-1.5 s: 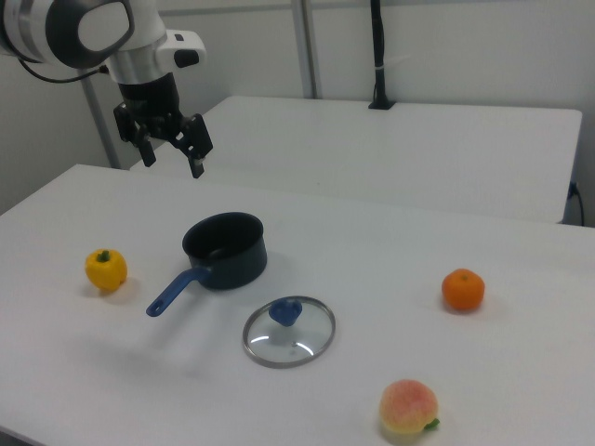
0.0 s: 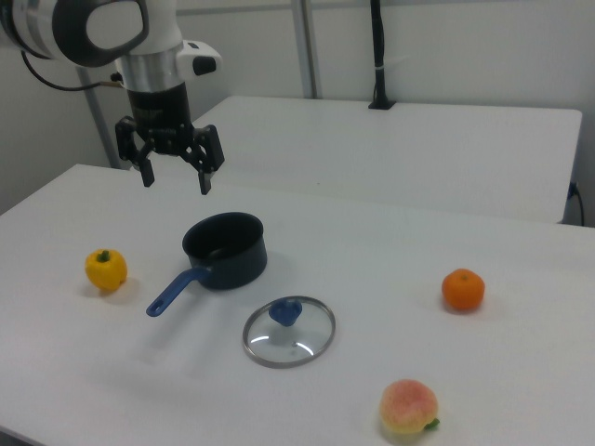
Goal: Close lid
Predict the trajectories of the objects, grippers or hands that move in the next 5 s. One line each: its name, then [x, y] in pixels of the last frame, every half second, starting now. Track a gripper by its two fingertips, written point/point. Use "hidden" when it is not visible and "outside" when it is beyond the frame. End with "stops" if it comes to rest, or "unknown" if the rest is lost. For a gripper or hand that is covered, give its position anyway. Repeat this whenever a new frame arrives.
glass lid with blue knob: [289, 332] [289, 332] [289, 332] [289, 332] [289, 332] [289, 332] [289, 331] [288, 324] [268, 278] [249, 232] [239, 228]
gripper: [205, 191]/[153, 184] [237, 228]/[187, 222] [275, 268]/[230, 260] [299, 287]/[258, 278] [309, 303]/[270, 295] [308, 314]/[270, 307] [303, 317]/[275, 312] [302, 312]/[275, 307] [294, 270]/[266, 265] [264, 218]/[237, 213] [233, 203]/[209, 196]

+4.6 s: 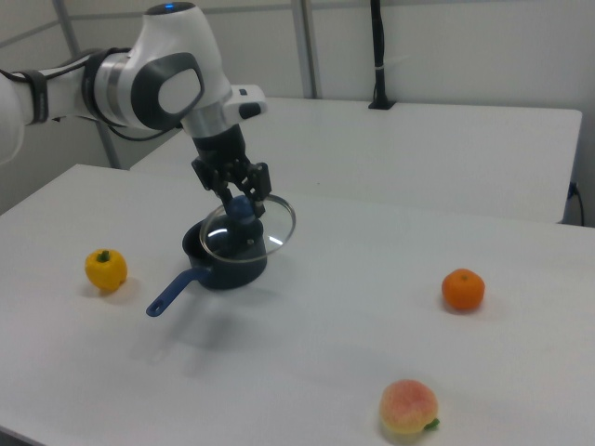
glass lid with blue knob: [247, 228] [238, 228] [228, 228] [222, 229] [221, 233] stops
gripper: [260, 215]/[233, 210] [231, 204]/[208, 197] [233, 214]/[212, 207] [229, 219]/[208, 212] [228, 222]/[207, 216] [231, 223]/[210, 217] [237, 219]/[207, 212] [240, 188]/[209, 179] [203, 169]/[171, 161] [163, 165]/[130, 151] [180, 160]/[139, 151]

